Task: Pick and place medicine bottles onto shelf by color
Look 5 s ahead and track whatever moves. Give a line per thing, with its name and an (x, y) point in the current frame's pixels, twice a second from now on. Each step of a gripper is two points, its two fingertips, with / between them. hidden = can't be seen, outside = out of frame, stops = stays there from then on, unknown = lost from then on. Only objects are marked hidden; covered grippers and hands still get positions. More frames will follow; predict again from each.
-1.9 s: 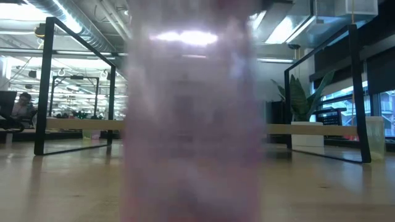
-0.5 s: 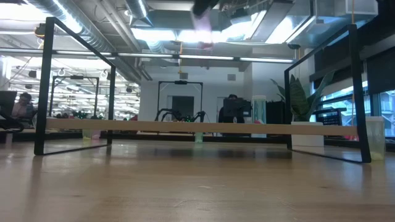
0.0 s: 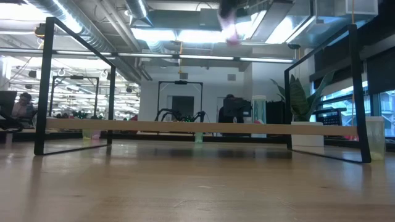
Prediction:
pink medicine bottle: (230, 28) (248, 25) (217, 60) (211, 89) (209, 103) (211, 106) (213, 106) (214, 107) stops
robot's right gripper: (224, 12)/(224, 15) (241, 7)/(243, 11) (210, 46)/(216, 49) (205, 76)/(209, 77) (203, 91)/(207, 91) (208, 95)/(212, 95) (209, 96)/(213, 96) stops

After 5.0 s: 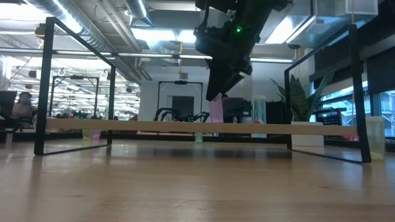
robot's right gripper: (210, 97)/(214, 97) (210, 97)/(216, 97) (209, 96)/(215, 96) (209, 95)/(215, 95) (210, 79)/(217, 80) (218, 32)/(223, 37) outside outside outside outside outside

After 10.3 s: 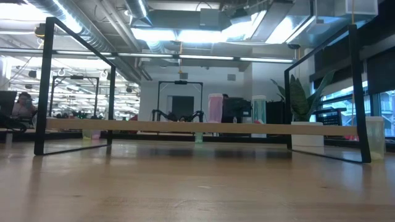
orange medicine bottle: hidden hidden hidden hidden hidden hidden hidden (174, 66) (175, 79) (175, 93) (175, 98)
robot's left gripper: outside outside outside outside outside outside (172, 35)/(170, 25) (178, 70)/(175, 64) (179, 92)/(177, 89) (179, 100)/(176, 98) (179, 100)/(176, 98)

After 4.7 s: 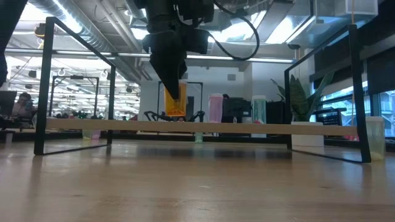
robot's left gripper: (179, 100)/(176, 98) (179, 100)/(177, 98) (180, 105)/(177, 104) (180, 107)/(177, 105) (180, 107)/(176, 105) (179, 97)/(175, 94) (167, 50)/(162, 42) (109, 22)/(91, 8) (49, 1)/outside outside outside

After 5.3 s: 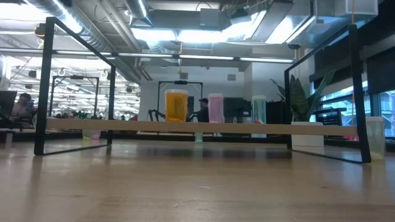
robot's left gripper: (68, 5)/outside (84, 27)/(99, 20) (77, 55)/(93, 55) (83, 83)/(101, 83) (76, 98)/(95, 98) (74, 107)/(94, 109) (75, 112)/(95, 115) (84, 112)/(103, 114) (82, 116)/(102, 119) (83, 123)/(101, 127) (85, 124)/(100, 127)

